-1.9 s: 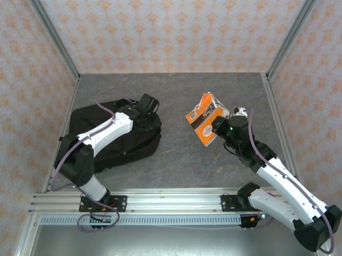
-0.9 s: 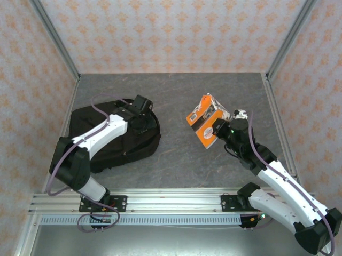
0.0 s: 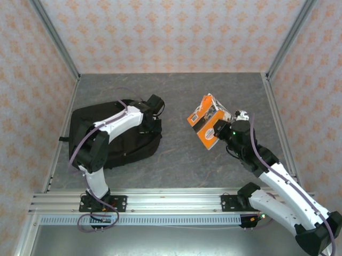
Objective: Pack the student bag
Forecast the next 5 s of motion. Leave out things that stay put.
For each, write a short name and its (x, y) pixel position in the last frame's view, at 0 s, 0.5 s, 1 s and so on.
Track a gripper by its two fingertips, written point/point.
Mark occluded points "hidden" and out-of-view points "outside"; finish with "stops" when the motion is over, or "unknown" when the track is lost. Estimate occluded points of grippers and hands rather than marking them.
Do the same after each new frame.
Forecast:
black backpack: (114, 134) (113, 135) (116, 141) (117, 143) (117, 143) (118, 143) (118, 142) (118, 142) (119, 142) (119, 142) (123, 142)
orange book: (209, 121) (200, 123) (175, 118) (157, 131) (148, 141) (134, 138) (120, 139) (119, 141) (120, 144) hidden hidden
robot's left gripper: (153, 132)/(153, 132) (141, 117)/(141, 117) (128, 120)/(128, 120) (124, 125)/(124, 125) (124, 125)/(124, 125) (125, 125)/(125, 125) (127, 125)/(127, 125) (128, 121)/(128, 121) (134, 126)/(134, 126) (155, 141)/(155, 141) (168, 145)/(168, 145)
robot's right gripper: (217, 122)/(219, 122) (209, 122)/(210, 123) (188, 115)/(189, 116) (171, 127)/(171, 128) (159, 136)/(160, 137) (144, 133)/(145, 134) (120, 132)/(121, 133) (120, 131)/(135, 137) (154, 124)/(169, 128) (180, 116)/(197, 121) (184, 108)/(201, 114)

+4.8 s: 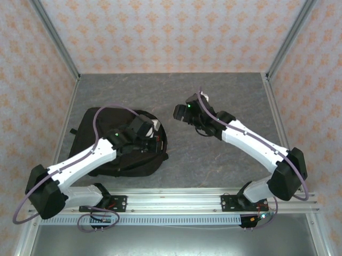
black backpack: (119, 142) (130, 143) (133, 143) (130, 142) (130, 142) (129, 142) (129, 142) (130, 142) (133, 141) stops
robot's left gripper: (161, 146)/(161, 146) (173, 130)/(173, 130) (161, 121)/(161, 121) (150, 121)/(150, 121) (146, 120)/(146, 120) (147, 122)/(147, 122) (148, 122)/(148, 122) (145, 120)/(150, 120) (119, 133)/(128, 131) (116, 164)/(123, 155) (118, 173)/(122, 161)
robot's right gripper: (179, 111)/(196, 116) (195, 111)/(210, 116) (180, 140)/(188, 137) (162, 143)/(164, 139) (156, 153)/(156, 148) (152, 165)/(152, 156) (148, 169)/(148, 162) (151, 166)/(151, 166) (155, 160)/(155, 160) (162, 160)/(162, 160) (160, 161)/(160, 161)

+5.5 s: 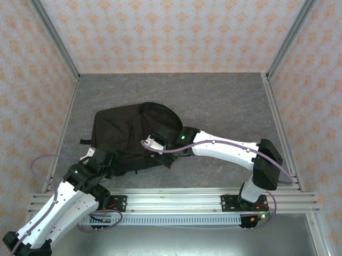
black backpack: (135, 138) (135, 137) (138, 135) (149, 132) (148, 131) (148, 130) (148, 130) (148, 131) (146, 129) (139, 130) (139, 130)
robot's left gripper: (115, 160)/(115, 160) (114, 155)/(114, 155) (115, 152)/(115, 152) (121, 141)/(122, 140) (116, 138)/(124, 130) (127, 151)/(134, 143) (131, 145)/(131, 145) (128, 145)/(128, 145) (126, 139)/(126, 139) (106, 132)/(113, 125) (113, 160)/(121, 148)
robot's right gripper: (162, 158)/(162, 158) (171, 153)/(171, 153) (178, 152)/(178, 152) (172, 163)/(172, 163) (160, 164)/(160, 164) (157, 165)/(157, 165) (161, 165)/(161, 165) (174, 163)/(174, 163) (172, 168)/(172, 168) (143, 163)/(143, 163) (144, 164)/(144, 164)

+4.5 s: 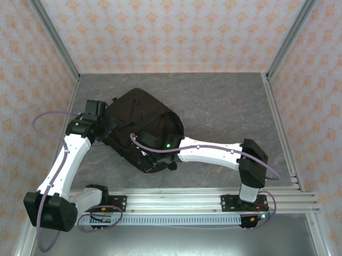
black backpack: (139, 130) (139, 130) (139, 130) (139, 130) (142, 124) (149, 114) (156, 111) stops
robot's left gripper: (106, 132)/(113, 125) (113, 160)/(121, 148) (122, 153)/(123, 152) (121, 152)/(121, 152) (122, 143)/(122, 143) (131, 126)/(131, 126) (126, 127)/(133, 122) (133, 141)/(139, 136) (138, 139)/(139, 139) (136, 138)/(136, 138) (135, 136)/(135, 136)
robot's right gripper: (143, 163)/(143, 163) (144, 164)/(144, 164) (147, 165)/(147, 165) (158, 165)/(158, 165) (165, 163)/(165, 163) (153, 161)/(153, 161) (150, 153)/(150, 153) (150, 153)/(150, 153) (153, 154)/(153, 154) (163, 151)/(163, 151) (167, 148)/(167, 148)

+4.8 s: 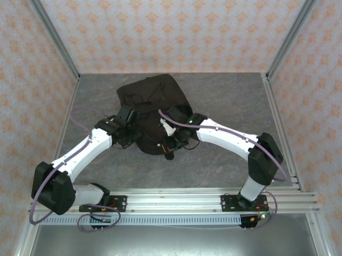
black backpack: (156, 112) (153, 113) (151, 114) (150, 115) (150, 115) (150, 115) (150, 115) (150, 115) (150, 115) (147, 115) (142, 116)
robot's left gripper: (135, 137)/(135, 137) (130, 133)/(130, 133) (113, 130)/(119, 126) (125, 143)/(130, 137) (126, 143)/(132, 137) (129, 145)/(135, 138) (130, 144)/(132, 142) (130, 142)/(130, 142) (129, 142)/(129, 142) (121, 138)/(121, 138) (104, 136)/(107, 132)
robot's right gripper: (166, 149)/(166, 149) (161, 147)/(161, 147) (138, 143)/(138, 143) (139, 145)/(139, 145) (142, 147)/(142, 147) (142, 146)/(142, 146) (144, 147)/(144, 147) (151, 148)/(151, 148) (159, 147)/(159, 147) (148, 144)/(148, 144) (129, 141)/(129, 141)

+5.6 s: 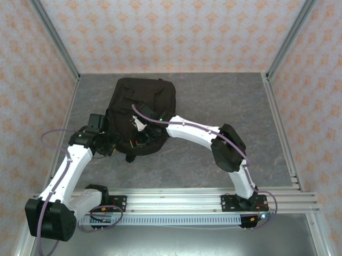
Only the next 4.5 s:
black backpack: (141, 116) (141, 116) (140, 116) (140, 116) (137, 115) (133, 116) stops
robot's left gripper: (114, 148)/(119, 140) (118, 144)/(121, 141) (116, 142)/(117, 141) (115, 142)/(116, 142) (111, 139)/(112, 139) (95, 138)/(102, 131) (113, 154)/(121, 140) (124, 151)/(130, 139) (127, 146)/(127, 146) (126, 146)/(126, 146)
robot's right gripper: (133, 146)/(133, 146) (135, 145)/(135, 145) (144, 147)/(144, 147) (157, 145)/(157, 145) (156, 142)/(156, 142) (138, 143)/(138, 143) (138, 143)/(138, 143) (139, 144)/(139, 144) (140, 144)/(140, 144) (149, 140)/(149, 140)

